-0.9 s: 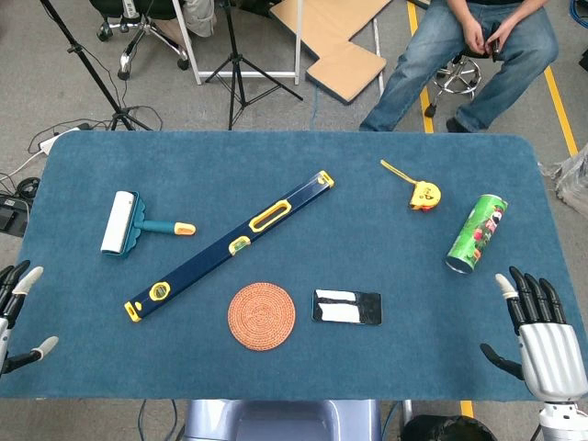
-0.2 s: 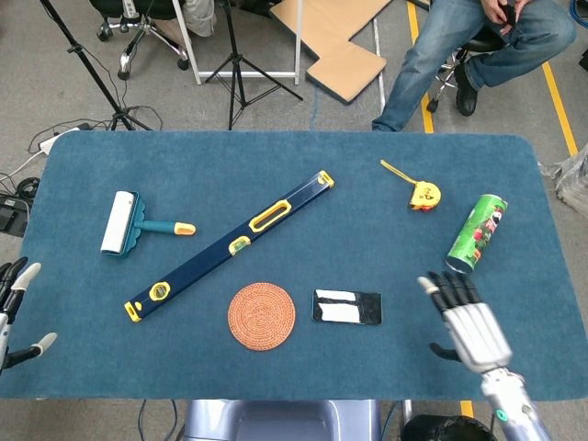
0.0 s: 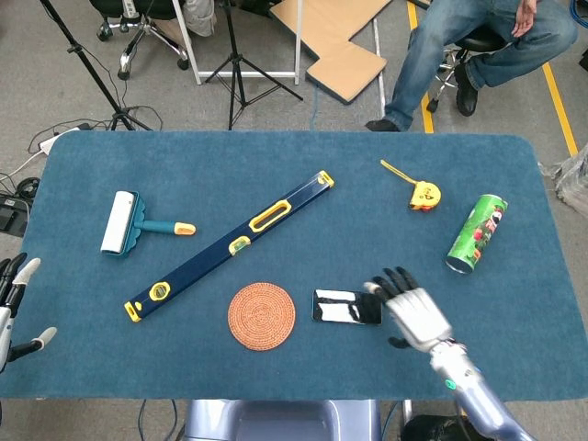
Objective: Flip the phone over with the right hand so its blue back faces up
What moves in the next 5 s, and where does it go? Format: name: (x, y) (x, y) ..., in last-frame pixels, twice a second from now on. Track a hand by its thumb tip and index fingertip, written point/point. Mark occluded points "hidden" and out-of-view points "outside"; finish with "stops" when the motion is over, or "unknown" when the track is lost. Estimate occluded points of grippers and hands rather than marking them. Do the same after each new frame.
smartphone with light blue back: (347, 307) (347, 307) (347, 307) (347, 305) (346, 304) (340, 294) (330, 273) (324, 256) (331, 262) (342, 274) (359, 272)
left robot hand: (55, 330)/(39, 260) (57, 327)/(41, 257) (60, 329)/(47, 259) (62, 330)/(51, 260) (65, 330)/(55, 261) (65, 330)/(56, 261) (66, 331)/(57, 262) (67, 332)/(58, 263) (68, 333)/(60, 264) (68, 333)/(61, 265) (72, 335)/(67, 266)
right robot hand: (390, 341)/(367, 286) (350, 327)/(330, 285) (334, 322)/(314, 289) (331, 322)/(311, 290) (331, 321)/(310, 290) (327, 310)/(309, 277) (321, 290)/(309, 246) (318, 269)/(320, 220) (327, 265)/(333, 233) (339, 270)/(345, 251) (369, 259)/(383, 228)
human hand on the right: (517, 20)/(513, 34) (502, 16)/(492, 28) (493, 24)/(484, 34) (491, 26)/(482, 35) (491, 27)/(481, 36) (491, 27)/(481, 36) (491, 27)/(481, 36) (491, 27)/(481, 36) (491, 27)/(481, 36) (488, 26)/(484, 34) (486, 24)/(485, 31)

